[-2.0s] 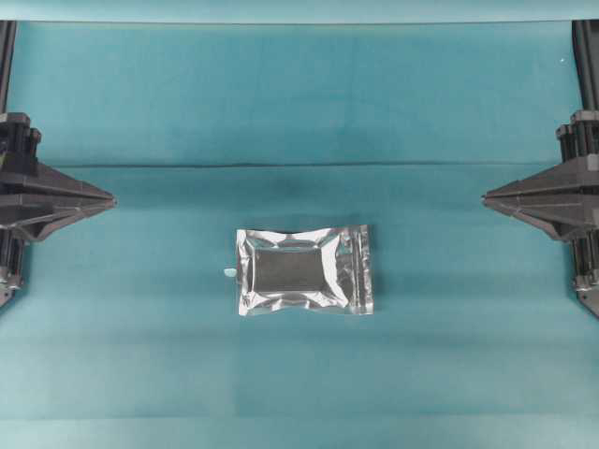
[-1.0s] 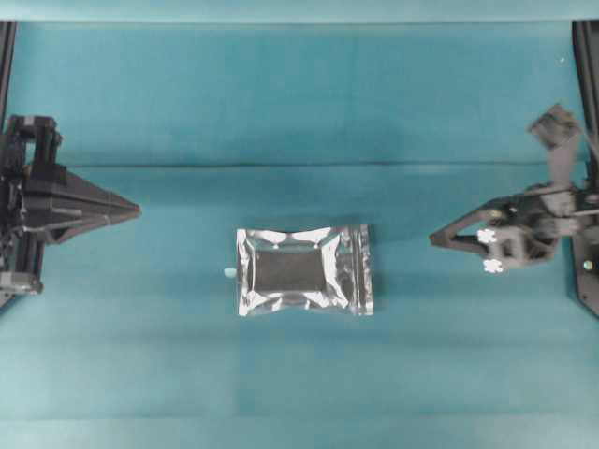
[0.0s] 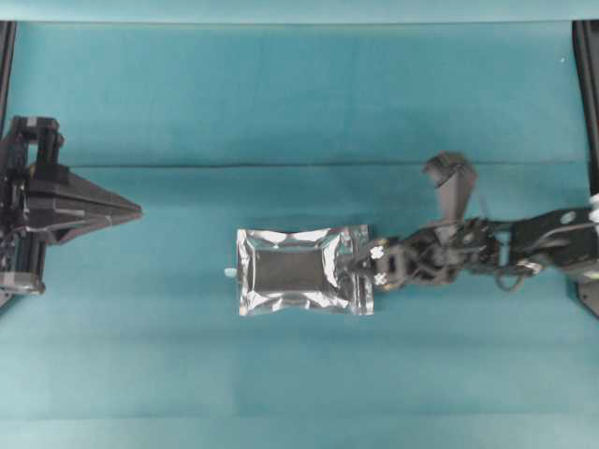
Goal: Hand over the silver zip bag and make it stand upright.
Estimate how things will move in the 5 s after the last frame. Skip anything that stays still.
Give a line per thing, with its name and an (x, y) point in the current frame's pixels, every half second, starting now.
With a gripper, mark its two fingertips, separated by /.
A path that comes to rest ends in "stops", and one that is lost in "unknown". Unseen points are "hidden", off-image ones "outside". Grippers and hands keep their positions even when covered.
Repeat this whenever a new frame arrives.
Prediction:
silver zip bag: (304, 270) (304, 270) (307, 268) (323, 258) (340, 242) (333, 248) (321, 250) (309, 251) (305, 249) stops
robot's left gripper: (144, 209)/(144, 209) (143, 211)/(143, 211) (142, 210)/(142, 211) (143, 211)/(143, 212) (143, 212)/(143, 213) (142, 215)/(142, 215) (137, 208)/(137, 208) (132, 211)/(132, 212) (143, 204)/(143, 225) (172, 204)/(171, 262) (252, 217)/(257, 270)
robot's right gripper: (344, 265)/(377, 259) (332, 266)/(362, 262) (348, 261)/(350, 261) (359, 236)/(362, 234) (353, 225)/(355, 221) (334, 229)/(336, 225) (324, 233)/(324, 228) (303, 232)/(303, 226) (300, 229)/(299, 224) stops

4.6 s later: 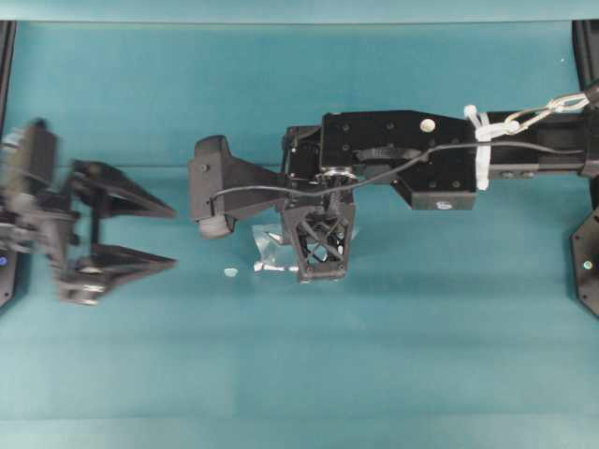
robot's left gripper: (185, 208)/(185, 264) (260, 220)/(267, 273) (297, 224)/(306, 275) (303, 225)/(309, 262) (305, 236)/(307, 254) (305, 237)/(307, 255) (305, 241)/(307, 258) (304, 243)/(306, 260) (303, 245)/(305, 262) stops
robot's right gripper: (300, 228)/(299, 223) (300, 228)/(299, 223) (300, 228)/(299, 223) (300, 228)/(299, 223) (302, 229)/(301, 224) (302, 236)/(300, 219) (303, 267)/(296, 202) (308, 265)/(300, 201) (318, 242)/(312, 174) (348, 235)/(349, 164) (387, 232)/(388, 159)

